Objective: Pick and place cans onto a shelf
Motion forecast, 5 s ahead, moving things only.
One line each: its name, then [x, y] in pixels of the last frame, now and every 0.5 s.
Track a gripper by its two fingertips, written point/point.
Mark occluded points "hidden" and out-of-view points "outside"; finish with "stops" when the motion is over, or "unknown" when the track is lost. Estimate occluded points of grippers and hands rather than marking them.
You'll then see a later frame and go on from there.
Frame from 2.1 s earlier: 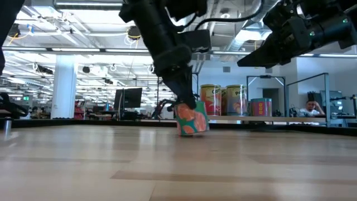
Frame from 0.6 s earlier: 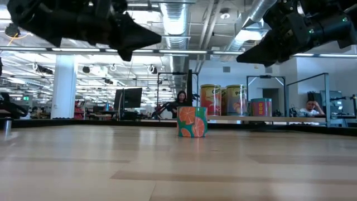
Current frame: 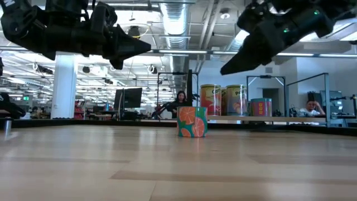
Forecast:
teal can with orange slices: [192, 122] [192, 122] [192, 122] [196, 115] [212, 113] [243, 110] [267, 102] [285, 97] [282, 106] [281, 109] [281, 109]
robot's left gripper: [151, 47]/[151, 47] [150, 52]/[150, 52] [144, 54]/[144, 54] [132, 51]/[132, 51] [131, 55]/[131, 55] stops
robot's right gripper: [223, 70]/[222, 73] [211, 94]/[209, 92] [205, 107]/[201, 104] [202, 116]/[200, 114] [212, 101]/[212, 101] [281, 93]/[281, 93] [292, 87]/[293, 87] [276, 90]/[276, 90] [274, 104]/[274, 104] [272, 105]/[274, 104] [268, 99]/[273, 98]

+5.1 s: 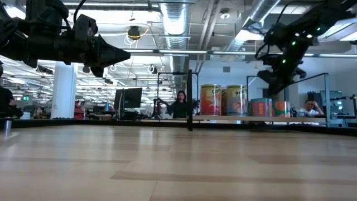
green peas can: hidden hidden hidden hidden hidden hidden [326, 77] [290, 90] [293, 104] [291, 106] [289, 108]
robot's left gripper: [130, 56]/[130, 56] [130, 56]/[130, 56] [130, 58]/[130, 58] [130, 62]/[130, 62] [129, 67]/[129, 67] [129, 67]/[129, 67] [129, 64]/[129, 64] [131, 57]/[131, 56] [134, 54]/[134, 54] stops
robot's right gripper: [268, 94]/[273, 93] [269, 73]/[269, 73] [307, 80]/[307, 80] outside outside outside [315, 58]/[314, 58] [294, 83]/[294, 83] [292, 95]/[292, 95] [289, 102]/[289, 102] [288, 97]/[289, 96]

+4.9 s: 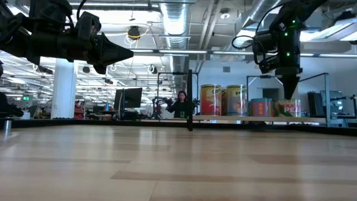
robot's left gripper: [134, 54]/[134, 54] [133, 53]/[133, 53] [132, 53]/[132, 53] [117, 41]/[117, 41] [105, 42]/[105, 42] [100, 47]/[100, 47] [95, 37]/[95, 37] [100, 58]/[100, 57] stops
robot's right gripper: [289, 99]/[289, 98] [271, 78]/[272, 78] [242, 58]/[242, 58] [265, 51]/[265, 51] [284, 46]/[284, 46] [276, 56]/[276, 56] [272, 63]/[272, 63] [272, 66]/[273, 66] stops

